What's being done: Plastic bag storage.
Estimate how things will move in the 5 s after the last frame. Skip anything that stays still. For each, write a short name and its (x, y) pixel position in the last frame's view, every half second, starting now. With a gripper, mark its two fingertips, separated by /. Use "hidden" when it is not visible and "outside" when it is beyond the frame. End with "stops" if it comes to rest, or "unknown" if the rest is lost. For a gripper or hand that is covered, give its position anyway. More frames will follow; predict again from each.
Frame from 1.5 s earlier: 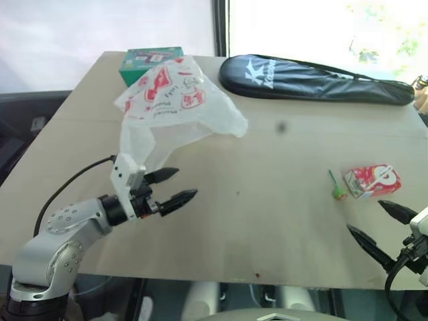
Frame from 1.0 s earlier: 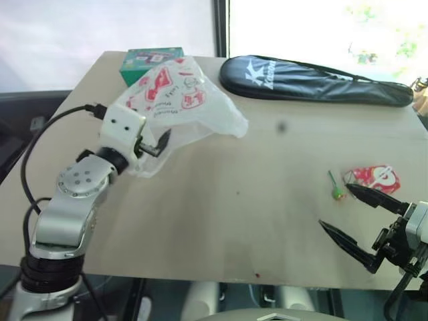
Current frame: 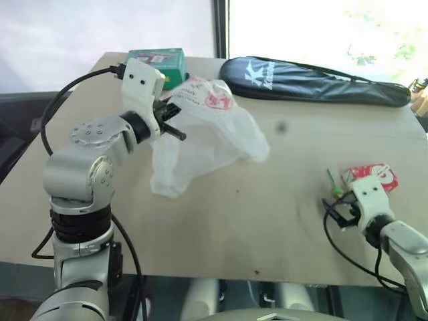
white plastic bag with red print: (203, 130) (213, 125) (222, 119) (226, 118) (226, 121) stops
green lollipop: (335, 186) hidden hidden (235, 117) (235, 117) (235, 118) stops
red drink carton: (372, 181) (372, 181) (372, 181) (372, 181) (372, 181) (372, 181) (372, 181) (372, 181) (373, 175) (374, 171) (360, 165)
left gripper: (175, 104)/(181, 109) (191, 97)/(196, 101) (206, 90)/(211, 93) (206, 91)/(211, 93) (206, 97)/(211, 100) (207, 102)/(211, 105) (200, 104)/(204, 107) (195, 108)/(199, 111) stops
right gripper: (322, 199)/(348, 187) (278, 166)/(298, 155) (235, 134)/(247, 123) (267, 145)/(287, 125) (333, 171)/(348, 142) (379, 181)/(389, 148) (371, 183)/(365, 153) (376, 183)/(368, 154) (372, 187)/(367, 156) (368, 188)/(366, 158) (354, 175)/(354, 157)

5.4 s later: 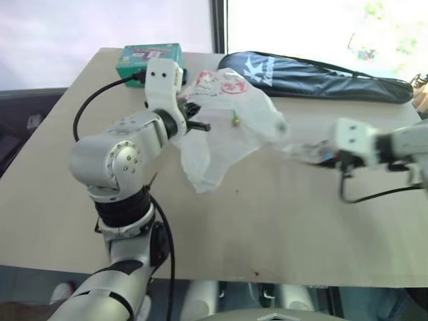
white plastic bag with red print: (226, 123) (228, 123) (230, 124) (230, 126) (239, 129) (248, 131) (250, 131) (241, 134) (243, 131) (245, 127) (247, 120)
red drink carton: (310, 153) (270, 143) (240, 132) (229, 130) hidden hidden hidden hidden hidden hidden hidden
left gripper: (197, 105)/(201, 108) (211, 103)/(215, 106) (220, 98)/(224, 102) (225, 99)/(229, 102) (236, 97)/(240, 100) (243, 96)/(247, 99) (242, 97)/(246, 100) (205, 150)/(195, 163) (228, 176)/(234, 192) (264, 163)/(270, 166) (243, 143)/(247, 142)
right gripper: (312, 164)/(312, 146) (261, 146)/(272, 129) (225, 136)/(240, 114) (222, 136)/(242, 108) (237, 138)/(257, 108) (273, 146)/(298, 116) (300, 146)/(312, 136) (306, 135)/(311, 131) (301, 135)/(305, 133) (300, 135)/(304, 133) (299, 121)/(303, 119)

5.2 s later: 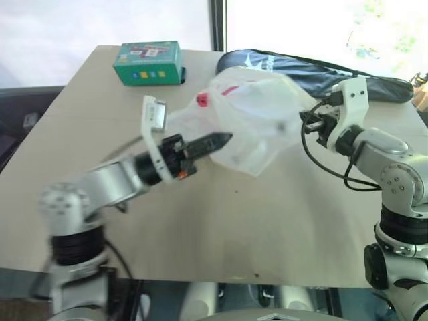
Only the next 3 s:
white plastic bag with red print: (247, 118) (246, 124) (246, 125) (244, 128) (243, 126) (251, 97) (264, 43)
left gripper: (229, 135)/(233, 134) (230, 130)/(240, 172) (249, 125)/(248, 170) (260, 147)/(249, 189) (258, 161)/(246, 186) (234, 96)/(240, 99) (185, 0)/(191, 0)
right gripper: (299, 114)/(303, 112) (295, 116)/(299, 114) (293, 117)/(297, 115) (296, 116)/(300, 114) (296, 109)/(300, 107) (307, 72)/(311, 71) (362, 0)/(366, 0)

